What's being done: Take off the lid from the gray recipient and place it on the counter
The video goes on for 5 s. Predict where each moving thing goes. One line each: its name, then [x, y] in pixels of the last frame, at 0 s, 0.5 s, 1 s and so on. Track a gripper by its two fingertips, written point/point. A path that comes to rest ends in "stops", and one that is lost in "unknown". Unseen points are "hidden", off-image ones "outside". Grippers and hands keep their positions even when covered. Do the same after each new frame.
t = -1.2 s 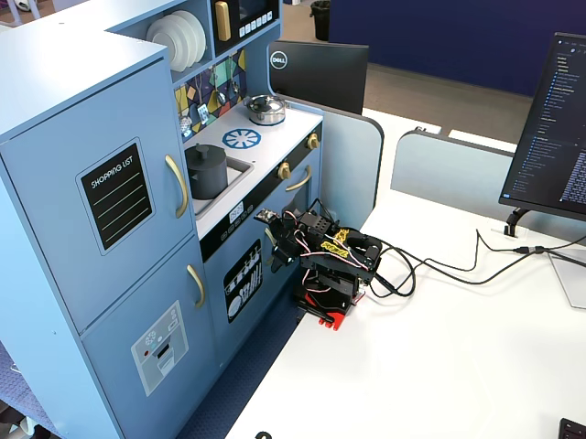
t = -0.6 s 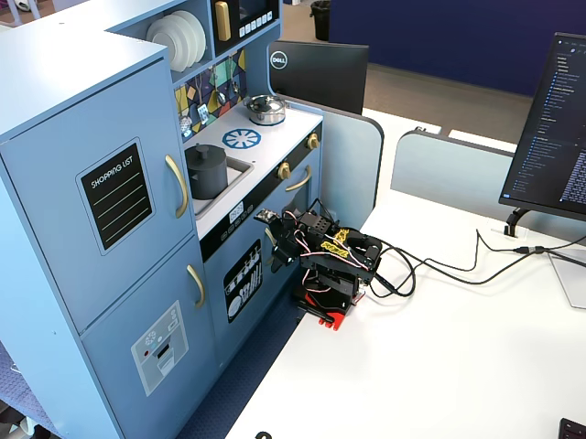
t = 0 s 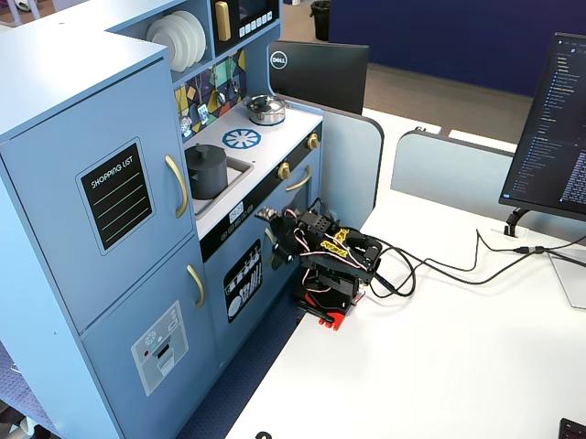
gray pot lid: [204, 155] [204, 155] [204, 155] [204, 155] [204, 155] [204, 155] [204, 155] [225, 132] [248, 132] [254, 140] [255, 144]
black robot gripper: [273, 270]/[276, 267] [245, 222]/[254, 214] [216, 173]/[231, 161] [201, 162]/[217, 149] [194, 159]/[208, 147] [194, 156]/[202, 147] [193, 153]/[197, 146] [220, 130]/[224, 125] [243, 130]/[248, 126] [246, 136]/[255, 133] [243, 136]/[257, 134]

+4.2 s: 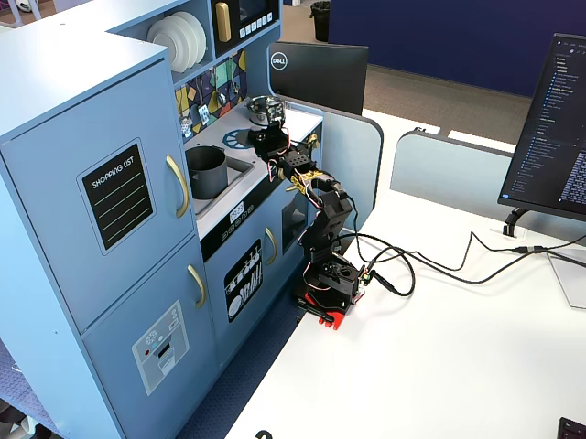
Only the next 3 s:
black robot gripper: [248, 136]/[254, 133] [245, 136]/[256, 133] [242, 136]/[258, 134] [243, 142]/[264, 138] [265, 229]/[270, 224] [276, 272]/[279, 270] [273, 272]/[276, 269]

